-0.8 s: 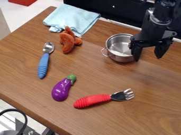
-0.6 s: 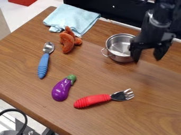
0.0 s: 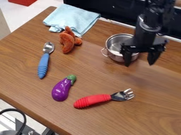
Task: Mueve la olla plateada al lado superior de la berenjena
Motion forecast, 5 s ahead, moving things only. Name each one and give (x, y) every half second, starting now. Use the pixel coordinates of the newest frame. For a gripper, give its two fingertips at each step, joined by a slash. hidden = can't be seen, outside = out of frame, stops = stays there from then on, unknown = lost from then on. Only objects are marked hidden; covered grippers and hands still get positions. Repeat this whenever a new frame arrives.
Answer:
silver pot: (124, 48) (124, 48) (124, 48) (125, 49) (126, 50) (129, 48) (132, 48) (121, 46) (102, 47) (88, 50) (91, 57)
black robot gripper: (127, 67)/(151, 65) (112, 56)/(131, 47) (115, 64)/(130, 53) (117, 72)/(130, 57) (119, 67)/(124, 60) (116, 62)/(121, 56) (116, 60)/(121, 56) (102, 57)/(107, 54) (83, 56)/(87, 53) (69, 58)/(74, 56) (72, 64)/(76, 63)

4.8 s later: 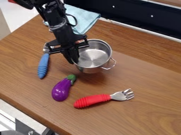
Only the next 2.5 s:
silver pot: (91, 56) (91, 59) (91, 61) (92, 63) stops
black robot gripper: (72, 64)/(76, 62) (72, 66)/(76, 64) (72, 67)/(77, 66) (68, 64)/(78, 62) (65, 55)/(81, 52) (65, 44)/(87, 39)

